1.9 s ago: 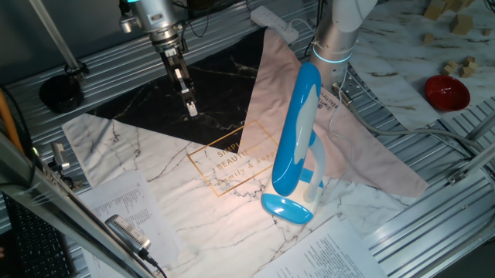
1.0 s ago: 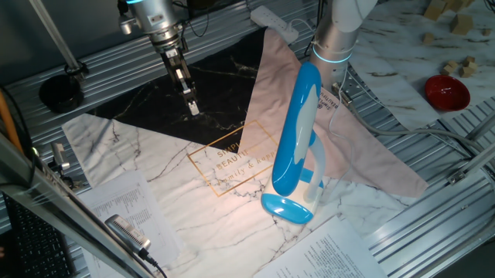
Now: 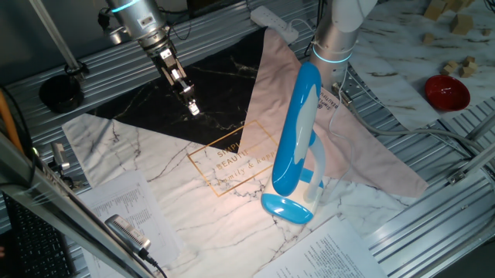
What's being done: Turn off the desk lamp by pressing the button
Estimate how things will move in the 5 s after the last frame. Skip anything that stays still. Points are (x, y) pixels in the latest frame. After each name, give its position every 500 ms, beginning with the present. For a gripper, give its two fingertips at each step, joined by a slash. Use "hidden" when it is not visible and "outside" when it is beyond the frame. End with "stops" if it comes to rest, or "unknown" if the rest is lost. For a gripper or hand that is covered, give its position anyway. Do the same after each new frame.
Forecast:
robot gripper: (196, 114)/(196, 114) (204, 122)/(205, 122) (210, 131)/(211, 131) (218, 147)/(220, 146) (223, 158)/(224, 157) (223, 159)/(224, 159) (224, 161)/(224, 160) (224, 161)/(225, 160) (225, 161)/(226, 160) (228, 162)/(228, 162) (237, 167)/(237, 167)

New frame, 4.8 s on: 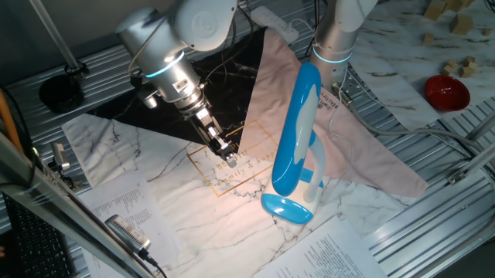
robot gripper: (234, 165)/(234, 164) (243, 171)/(243, 170) (249, 176)/(249, 176) (250, 177)/(250, 176) (250, 176)/(250, 175) (251, 175)/(251, 175) (258, 178)/(258, 177) (270, 179)/(270, 179) (275, 180)/(275, 180) stops

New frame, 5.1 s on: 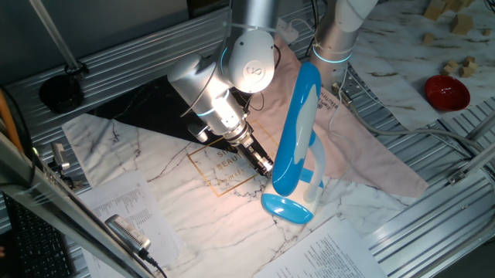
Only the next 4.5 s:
robot gripper: (277, 181)/(277, 180) (277, 181)/(277, 180) (277, 181)/(277, 180) (278, 181)/(278, 180) (277, 181)/(277, 181) (276, 183)/(276, 182) (276, 182)/(276, 181) (275, 176)/(275, 175) (271, 168)/(272, 167) (265, 164)/(266, 163)

